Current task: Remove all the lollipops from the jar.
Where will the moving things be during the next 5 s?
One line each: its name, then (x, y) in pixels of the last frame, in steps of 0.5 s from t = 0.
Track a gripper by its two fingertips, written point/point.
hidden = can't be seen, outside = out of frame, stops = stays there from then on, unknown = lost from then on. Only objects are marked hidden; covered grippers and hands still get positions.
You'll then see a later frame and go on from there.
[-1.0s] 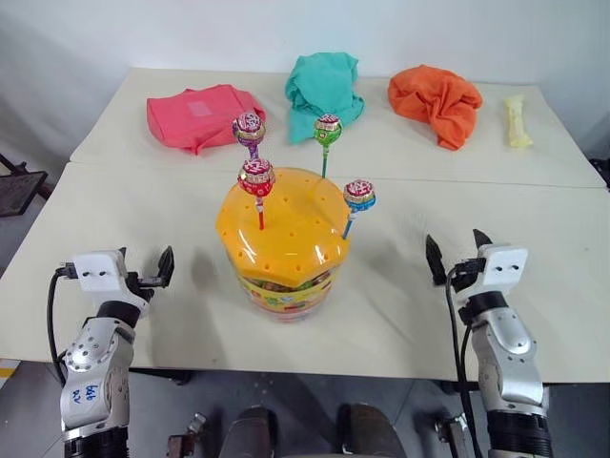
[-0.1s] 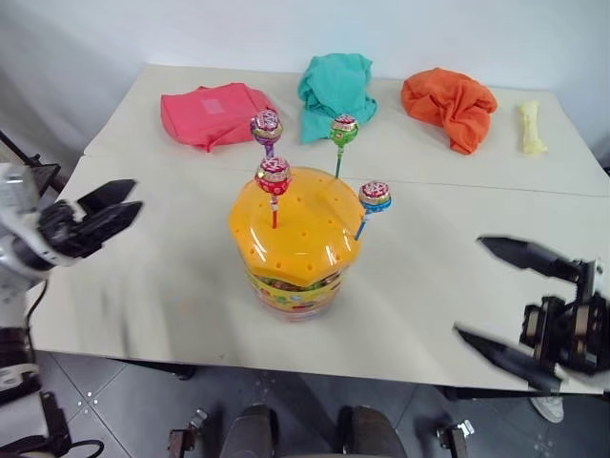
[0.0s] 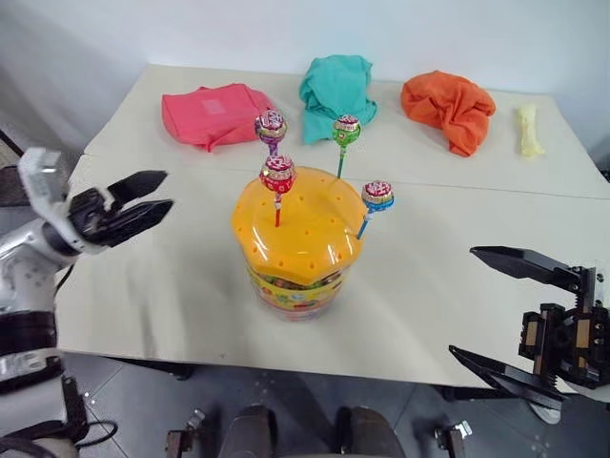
purple lollipop: (272, 135) (262, 135) (269, 131) (136, 112) (129, 205) (125, 258) (121, 261) (128, 258) (118, 263) stops
red lollipop: (277, 181) (270, 181) (274, 180) (259, 184) (266, 182) (274, 181) (264, 182) (266, 167) (126, 172) (148, 209) (170, 246)
blue lollipop: (376, 202) (368, 201) (372, 201) (358, 201) (365, 201) (373, 202) (363, 200) (371, 198) (359, 203) (362, 202) (364, 201)
green lollipop: (346, 137) (337, 136) (342, 135) (330, 136) (336, 136) (343, 136) (334, 135) (342, 135) (334, 138) stops
left gripper: (174, 200)/(168, 172) (242, 195)/(251, 144) (268, 159)/(267, 151) (152, 136)/(149, 131) (127, 207)/(113, 200) (140, 226)/(130, 206) (295, 223)/(306, 179) (295, 201)/(295, 195) (152, 187)/(151, 183) (157, 207)/(157, 192) (163, 227)/(163, 201)
right gripper: (448, 346)/(469, 250) (434, 341)/(454, 254) (426, 319)/(451, 238) (420, 306)/(444, 227) (419, 321)/(432, 241) (424, 318)/(436, 238) (430, 312)/(446, 231) (429, 314)/(452, 235) (421, 294)/(440, 219) (391, 276)/(406, 207) (360, 257)/(371, 195)

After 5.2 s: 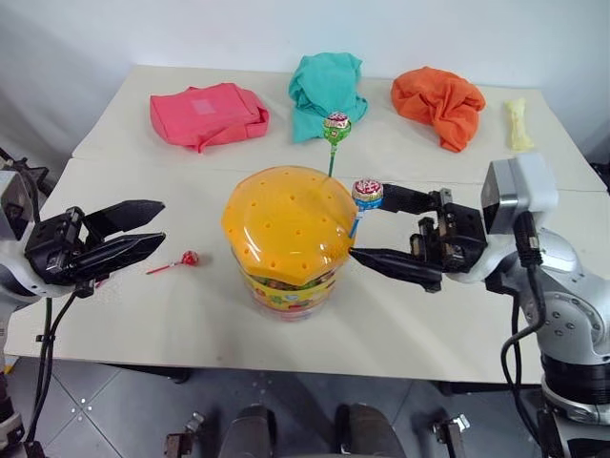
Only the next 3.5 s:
blue lollipop: (365, 200) (442, 150) (488, 205) (491, 286) (484, 289) (484, 289) (483, 289) (479, 286)
green lollipop: (335, 135) (345, 136) (341, 136) (331, 134) (331, 134) (369, 108) (465, 95) (547, 252)
left gripper: (166, 235)/(165, 204) (190, 236)/(189, 204) (197, 270)/(201, 232) (186, 289)/(191, 247) (161, 263)/(158, 227) (158, 258)/(151, 225) (191, 276)/(191, 235) (216, 310)/(221, 270)
right gripper: (348, 250)/(357, 190) (411, 177)/(415, 158) (469, 215)/(475, 208) (472, 263)/(479, 245) (388, 207)/(394, 177) (342, 144)/(349, 124) (437, 121)/(441, 114) (539, 261)/(543, 258)

